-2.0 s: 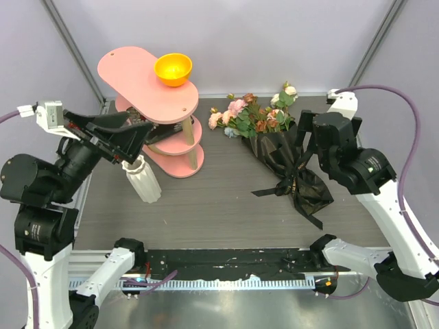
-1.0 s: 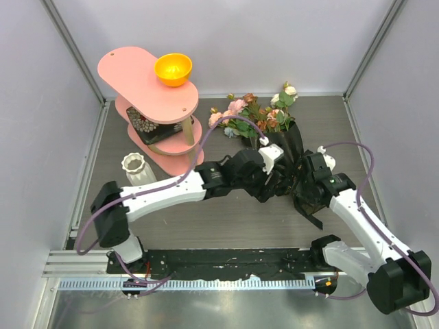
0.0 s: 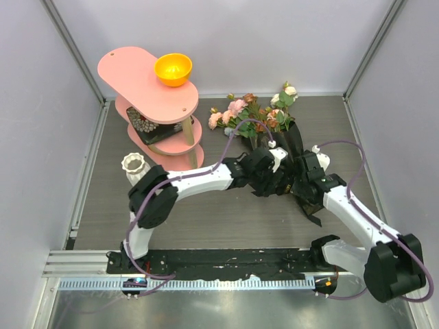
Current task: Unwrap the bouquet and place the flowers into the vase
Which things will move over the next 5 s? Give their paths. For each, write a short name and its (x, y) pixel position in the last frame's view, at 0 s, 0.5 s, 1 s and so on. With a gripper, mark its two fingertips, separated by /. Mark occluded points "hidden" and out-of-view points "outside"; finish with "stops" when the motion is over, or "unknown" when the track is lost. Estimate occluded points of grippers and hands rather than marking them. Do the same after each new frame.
black ribbon with gold lettering: (292, 188) (292, 188) (292, 187) (292, 186) (296, 184) (295, 182) (289, 182) (280, 186) (278, 188) stops
black wrapping paper: (289, 168) (289, 168) (290, 170) (293, 174) (297, 174) stops
bunch of pink, rust and blue flowers: (261, 136) (261, 137) (261, 138) (264, 141) stops
robot's left gripper: (265, 181)/(276, 190) (261, 184)/(270, 196) (270, 192)/(274, 197) (266, 194)/(266, 194) (252, 226)/(252, 226) (226, 244)/(226, 244) (197, 231)/(197, 231) (199, 207)/(217, 217) (264, 180)/(271, 183) (289, 163)/(295, 163) (286, 165)/(291, 165)
robot's right gripper: (296, 191)/(296, 191) (297, 190)/(297, 190) (297, 190)/(297, 190) (306, 180)/(306, 180) (315, 162)/(315, 162) (324, 142)/(324, 142) (331, 120)/(331, 120) (345, 122)/(354, 127) (292, 169)/(294, 170) (302, 184)/(306, 188) (299, 187)/(302, 189)

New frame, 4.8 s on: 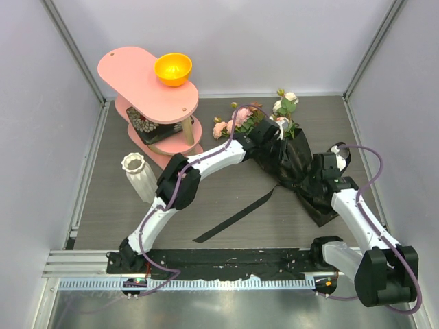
robot's left gripper: (288, 164)/(293, 164) (284, 167)/(288, 167) (282, 167)/(285, 167) (282, 167)/(285, 168) (280, 168)/(284, 169) (288, 162)/(297, 164) (294, 170)/(300, 171) stops
robot's right gripper: (301, 185)/(304, 188) (298, 185)/(301, 186) (297, 178)/(297, 178) (298, 167)/(298, 167) (298, 169)/(303, 174) (306, 179)/(312, 184) (310, 174)/(314, 179) (308, 172)/(312, 178) (308, 182)/(310, 184) (307, 180)/(310, 184) (306, 169)/(312, 177)

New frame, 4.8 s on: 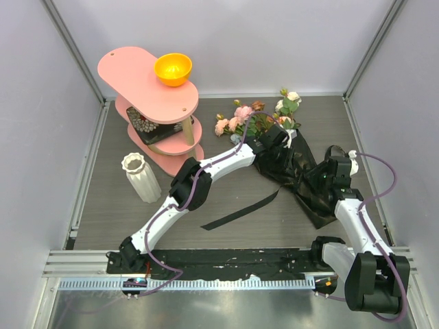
black ribbon with gold lettering: (280, 186) (282, 187) (283, 187) (285, 188) (286, 188) (298, 175) (319, 151) (333, 130) (300, 132) (267, 146) (252, 153)
robot's left gripper: (292, 172)/(297, 173) (291, 172)/(297, 173) (291, 173)/(297, 174) (291, 173)/(296, 174) (291, 173)/(296, 174) (289, 174)/(294, 175) (289, 174)/(293, 175) (289, 174)/(293, 175) (286, 169)/(295, 171) (298, 153)/(305, 157) (266, 191)/(269, 194)
robot's right gripper: (305, 173)/(311, 180) (305, 167)/(312, 174) (306, 173)/(311, 178) (309, 174)/(313, 178) (308, 178)/(310, 181) (321, 164)/(321, 164) (342, 122)/(342, 122) outside (273, 65)/(273, 65) (253, 88)/(253, 88) (252, 86)/(252, 86)

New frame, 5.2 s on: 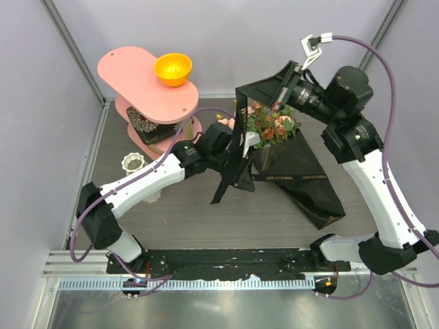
black ribbon with gold lettering: (246, 156) (199, 156) (198, 189) (185, 202) (176, 204) stops
black wrapping paper: (299, 175) (299, 175) (299, 175) (299, 175) (299, 175) (299, 175) (304, 174) (316, 170) (320, 171) stops
robot's left gripper: (252, 186)/(255, 188) (165, 180)/(175, 181) (166, 172)/(184, 173) (122, 168)/(141, 164) (134, 164)/(153, 161) (176, 158)/(193, 159) (218, 169)/(233, 175) (211, 175)/(227, 182) (210, 180)/(225, 188) (209, 183)/(224, 191) (215, 184)/(230, 191)
robot's right gripper: (241, 89)/(241, 89) (221, 92)/(221, 92) (211, 149)/(211, 149) (160, 161)/(160, 161) (180, 192)/(188, 190) (234, 152)/(248, 151) (289, 169)/(303, 172) (313, 136)/(327, 142) (306, 133)/(320, 142) (298, 153)/(308, 166) (268, 176)/(281, 185)

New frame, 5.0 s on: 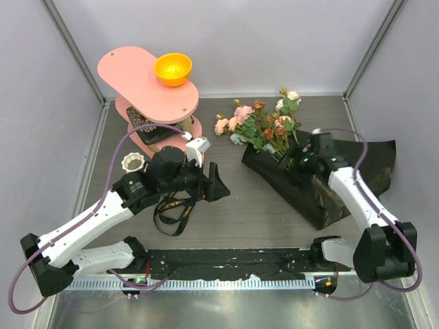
black wrapping paper: (321, 173) (305, 185) (302, 188) stops
cream rose stem: (295, 134) (295, 134) (295, 134) (295, 134) (295, 134) (296, 134) (297, 135) (287, 119) (274, 97) (261, 75) (235, 78)
robot's left gripper: (215, 184)/(230, 191) (216, 184)/(231, 191) (215, 184)/(229, 192) (212, 185)/(226, 194) (212, 185)/(226, 195) (214, 185)/(227, 195) (213, 186)/(226, 198) (211, 186)/(226, 198) (228, 164)/(246, 174) (244, 111)/(260, 113) (243, 104)/(256, 105)
robot's right gripper: (274, 169)/(287, 179) (270, 204)/(288, 205) (284, 177)/(304, 182) (335, 187)/(345, 213) (331, 170)/(344, 191) (283, 139)/(306, 141) (302, 151)/(314, 150) (297, 151)/(299, 151) (306, 129)/(306, 129) (279, 93)/(279, 93) (253, 117)/(253, 117)

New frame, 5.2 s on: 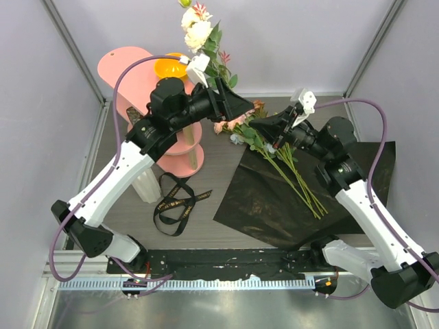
cream rose stem: (225, 82) (225, 84) (225, 86) (225, 88) (226, 90) (229, 93) (213, 94) (170, 86) (120, 75) (89, 70) (96, 80)
robot's left gripper: (240, 102)/(252, 102) (228, 96)/(235, 97) (227, 100)/(235, 101) (228, 102)/(233, 102) (228, 102)/(233, 102) (228, 99)/(232, 99) (227, 102)/(227, 102) (130, 101)/(130, 101) (96, 84)/(96, 84) (84, 70)/(84, 70) (98, 86)/(98, 86)
robot's right gripper: (252, 121)/(252, 121) (250, 126)/(250, 126) (247, 129)/(247, 129) (245, 134)/(245, 134) (245, 134)/(245, 134) (243, 134)/(243, 134) (240, 141)/(249, 129) (259, 144)/(273, 132) (252, 149)/(266, 139) stops

